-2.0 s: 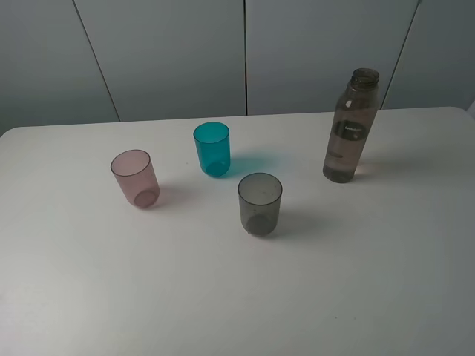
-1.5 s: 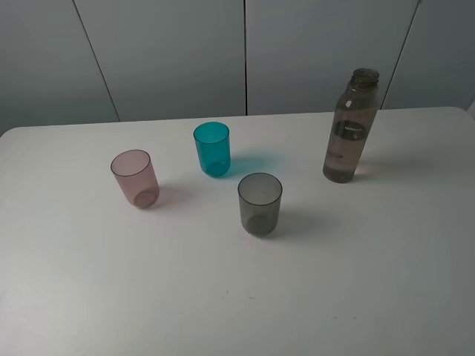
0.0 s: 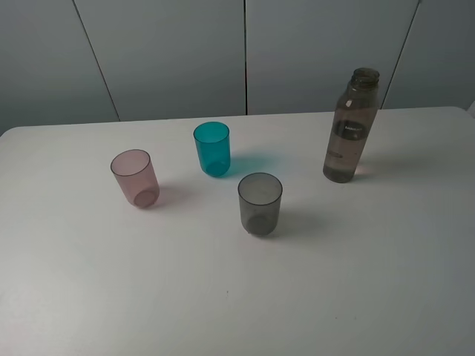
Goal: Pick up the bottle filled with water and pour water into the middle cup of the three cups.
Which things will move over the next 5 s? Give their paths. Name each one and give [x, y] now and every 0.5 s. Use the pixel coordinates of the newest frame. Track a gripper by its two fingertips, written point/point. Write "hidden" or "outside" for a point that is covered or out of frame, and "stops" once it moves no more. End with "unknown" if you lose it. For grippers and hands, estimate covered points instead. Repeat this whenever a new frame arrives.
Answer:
black robot gripper: outside [384, 90]/[383, 79] [369, 119]/[372, 109] [352, 144]/[362, 135] [334, 154]/[356, 145] [332, 150]/[360, 145] [328, 151]/[362, 149] [321, 156]/[363, 154] [318, 154]/[365, 154] [319, 146]/[367, 147] [319, 143]/[367, 145]

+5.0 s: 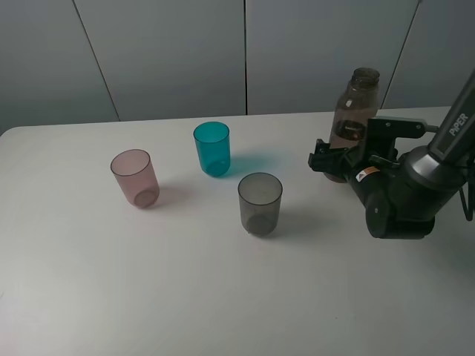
smoky transparent water bottle: [350, 128] [350, 128] [351, 127] [351, 127] [350, 126] [349, 125] [345, 117] [335, 87] [306, 52] [278, 30] [252, 34]
black robot gripper: [319, 143]/[367, 145] [320, 145]/[367, 147] [322, 143]/[367, 145] [322, 141]/[364, 143] [324, 143]/[361, 144] [324, 143]/[359, 144] [319, 135]/[356, 136] [307, 109]/[346, 106] [279, 80]/[319, 71] [254, 60]/[292, 47] [231, 65]/[267, 49]

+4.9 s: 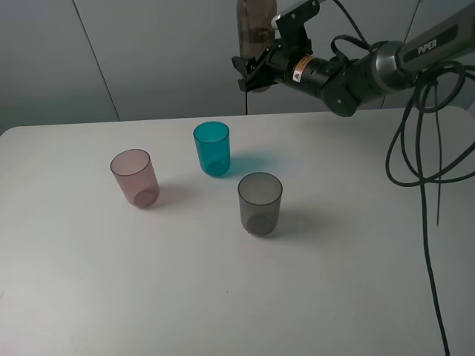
smoky transparent water bottle: [257, 30] [239, 47] [231, 76] [230, 76] [241, 77] [245, 82] [241, 89] [239, 97] stops
black robot gripper: [235, 62]/[272, 46] [220, 78]/[253, 58] [218, 106]/[246, 81] [220, 102]/[245, 78] [233, 100]/[254, 76] [240, 103]/[260, 78] [238, 108]/[255, 80] [238, 113]/[251, 83] [241, 112]/[249, 81] [242, 109]/[247, 78] [242, 106]/[243, 75]

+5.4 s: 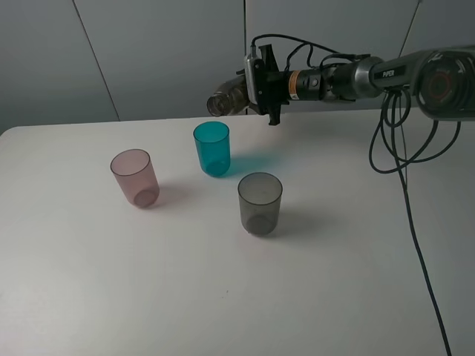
black robot gripper: [243, 103]/[240, 73] [244, 101]/[239, 70] [245, 99]/[238, 68] [245, 98]/[238, 67] [245, 97]/[238, 66] [246, 95]/[237, 65] [247, 95]/[237, 65] [247, 93]/[236, 64] [244, 93]/[233, 64] [243, 90]/[231, 61] [243, 90]/[230, 61]

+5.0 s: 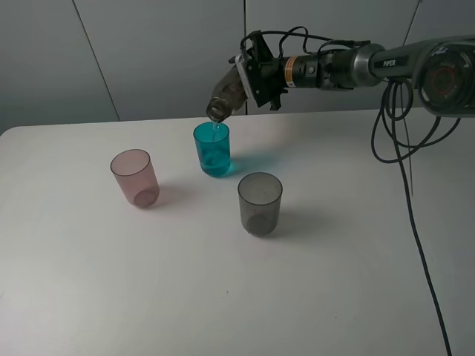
smoky transparent water bottle: [233, 88] [233, 86] [233, 85] [233, 85] [234, 85] [234, 86] [234, 86] [234, 86] [232, 85] [228, 80] [234, 49]
black robot gripper: [243, 90]/[230, 61] [243, 89]/[230, 59] [243, 87]/[229, 58] [243, 86]/[228, 57] [243, 86]/[228, 58] [243, 87]/[228, 59] [243, 87]/[228, 59] [243, 87]/[227, 59] [241, 88]/[228, 59] [232, 90]/[231, 60] [228, 75]/[249, 51]

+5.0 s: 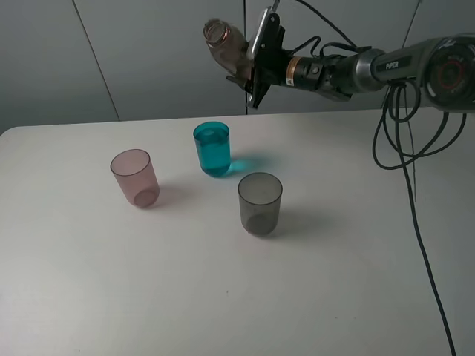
smoky transparent water bottle: [231, 53] [269, 23] [313, 30] [337, 46] [361, 62] [372, 79] [364, 96] [357, 114] [352, 125] stops
black robot gripper: [226, 78]/[246, 53] [251, 56]/[284, 41] [288, 59]/[321, 53] [308, 73]/[341, 70] [329, 88]/[362, 86] [338, 104]/[371, 103] [333, 120]/[366, 118] [327, 137]/[361, 134] [324, 147]/[358, 144] stops

